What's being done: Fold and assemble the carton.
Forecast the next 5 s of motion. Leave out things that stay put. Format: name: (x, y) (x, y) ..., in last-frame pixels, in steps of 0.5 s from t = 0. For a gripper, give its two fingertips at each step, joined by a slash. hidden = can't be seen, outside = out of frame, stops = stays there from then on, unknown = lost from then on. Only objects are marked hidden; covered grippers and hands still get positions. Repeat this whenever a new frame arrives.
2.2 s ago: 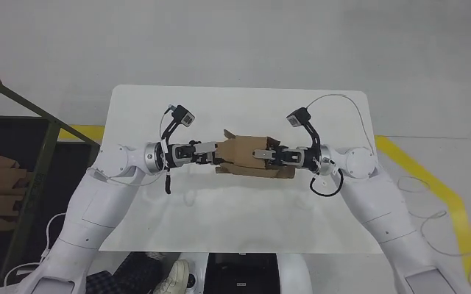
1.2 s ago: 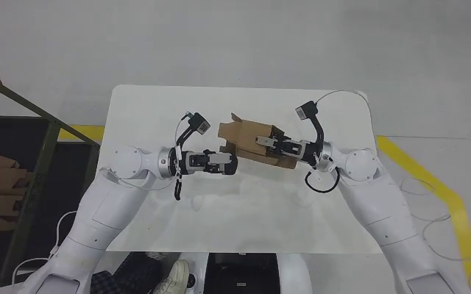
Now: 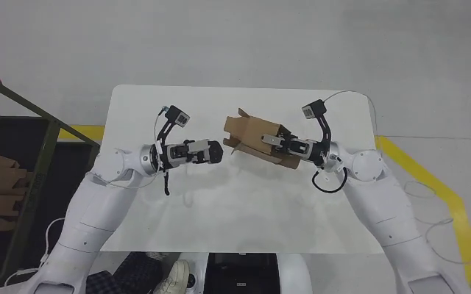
brown cardboard carton: (258, 140) (256, 149) (254, 155) (253, 157) (249, 160) (247, 162) (253, 158) (258, 153) (261, 147) (260, 145) (257, 149)
robot's left gripper: (223, 151)/(209, 143) (215, 149)/(202, 139) (229, 153)/(214, 144) (232, 155)/(219, 147) (232, 152)/(219, 144) (233, 151)/(219, 143) (232, 157)/(220, 149) (235, 161)/(223, 153) (236, 166)/(224, 158) (235, 162)/(222, 153) (233, 158)/(219, 149)
robot's right gripper: (262, 137)/(262, 137) (260, 150)/(259, 150) (256, 151)/(256, 151) (254, 155)/(253, 155) (250, 163)/(250, 163) (247, 165)/(247, 165) (255, 151)/(255, 151) (258, 147)/(258, 147) (263, 139)/(263, 139) (262, 141)/(262, 141) (259, 150)/(259, 150)

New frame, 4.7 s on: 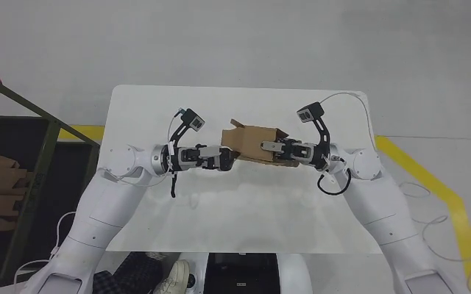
brown cardboard carton: (258, 146) (256, 152) (255, 155) (252, 159) (250, 159) (252, 156) (257, 149) (262, 139) (262, 139) (257, 150) (255, 154)
robot's left gripper: (233, 159)/(220, 150) (233, 158)/(219, 150) (236, 157)/(223, 149) (235, 155)/(223, 146) (235, 154)/(223, 146) (237, 156)/(226, 150) (238, 158)/(229, 152) (236, 162)/(225, 156) (240, 162)/(229, 157) (238, 159)/(226, 153) (238, 159)/(226, 153)
robot's right gripper: (261, 145)/(261, 145) (259, 154)/(259, 154) (258, 156)/(258, 156) (254, 162)/(254, 162) (251, 164)/(251, 164) (258, 149)/(258, 149) (259, 148)/(259, 149) (269, 136)/(269, 136) (266, 136)/(266, 136) (257, 154)/(257, 154) (254, 157)/(254, 157)

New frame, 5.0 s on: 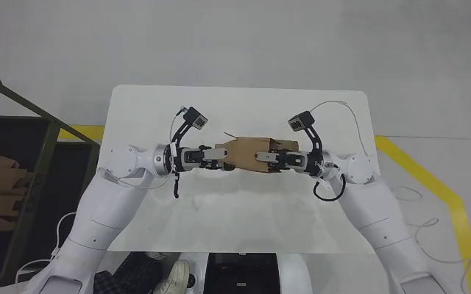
brown cardboard carton: (255, 154) (256, 156) (250, 171) (249, 172) (253, 159) (253, 157) (255, 155) (258, 153) (260, 153) stops
robot's left gripper: (237, 159)/(225, 153) (220, 141)/(205, 132) (228, 140)/(217, 129) (225, 137)/(214, 127) (230, 145)/(218, 137) (235, 151)/(223, 143) (234, 150)/(227, 145) (223, 147)/(231, 149) (222, 148)/(231, 146) (228, 154)/(239, 151) (226, 155)/(237, 150)
robot's right gripper: (255, 156)/(255, 156) (259, 155)/(259, 155) (251, 173)/(251, 173) (251, 173)/(251, 173) (256, 158)/(255, 158) (255, 157)/(255, 157) (257, 155)/(257, 155) (260, 152)/(260, 152) (263, 153)/(263, 153) stops

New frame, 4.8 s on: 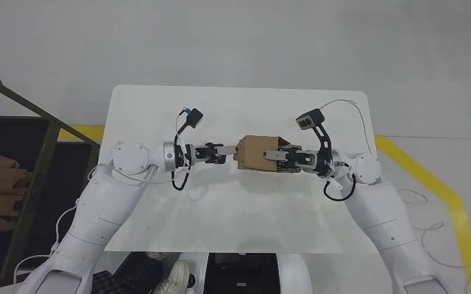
brown cardboard carton: (262, 154) (261, 155) (260, 156) (260, 155) (265, 150) (269, 146) (270, 147) (270, 148) (268, 147) (263, 149) (257, 153)
robot's left gripper: (226, 153)/(236, 149) (230, 158)/(241, 155) (233, 156)/(245, 153) (234, 155)/(246, 152) (221, 140)/(230, 145) (214, 130)/(226, 166) (217, 126)/(231, 174) (217, 126)/(232, 175) (219, 130)/(229, 178) (233, 132)/(235, 181) (239, 134)/(239, 182)
robot's right gripper: (264, 154)/(264, 154) (262, 155)/(262, 155) (261, 157)/(261, 157) (260, 158)/(260, 158) (264, 151)/(264, 151) (272, 140)/(272, 140) (269, 141)/(269, 141) (269, 143)/(269, 143) (266, 142)/(266, 143) (260, 145)/(260, 146) (254, 150)/(253, 150)

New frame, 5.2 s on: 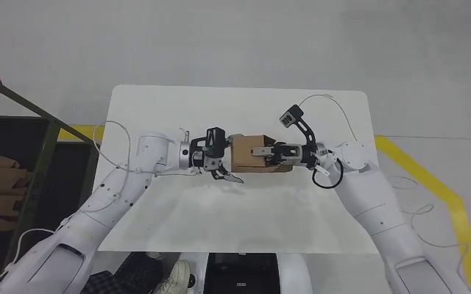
brown cardboard carton: (254, 154) (255, 154) (255, 154) (255, 153) (252, 151) (244, 143) (245, 147) (247, 152) stops
robot's left gripper: (243, 136)/(242, 184) (244, 136)/(244, 180) (244, 136)/(245, 179) (246, 141)/(248, 171) (243, 140)/(245, 169) (232, 134)/(236, 162) (234, 134)/(238, 162) (239, 143)/(242, 172) stops
robot's right gripper: (251, 152)/(251, 152) (250, 152)/(250, 152) (250, 152)/(249, 152) (249, 151)/(249, 151) (259, 140)/(252, 147) (280, 142)/(280, 142) (262, 169)/(262, 169) (253, 162)/(254, 162) (274, 139)/(274, 139) (261, 147)/(261, 147) (270, 138)/(270, 138)

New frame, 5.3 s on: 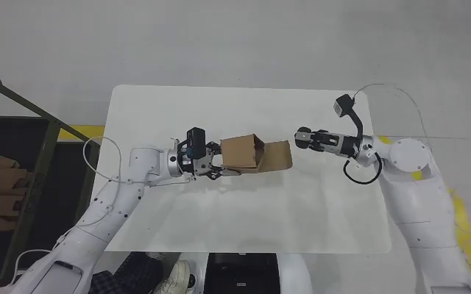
robot's right gripper: (294, 135)/(294, 135) (273, 156)/(273, 156) (265, 158)/(265, 158) (267, 155)/(267, 157) (266, 156)/(266, 158) (264, 155)/(265, 157) (261, 155)/(262, 157) (260, 155)/(261, 156) (260, 152)/(261, 154) (260, 151)/(262, 152) (256, 151)/(258, 152)

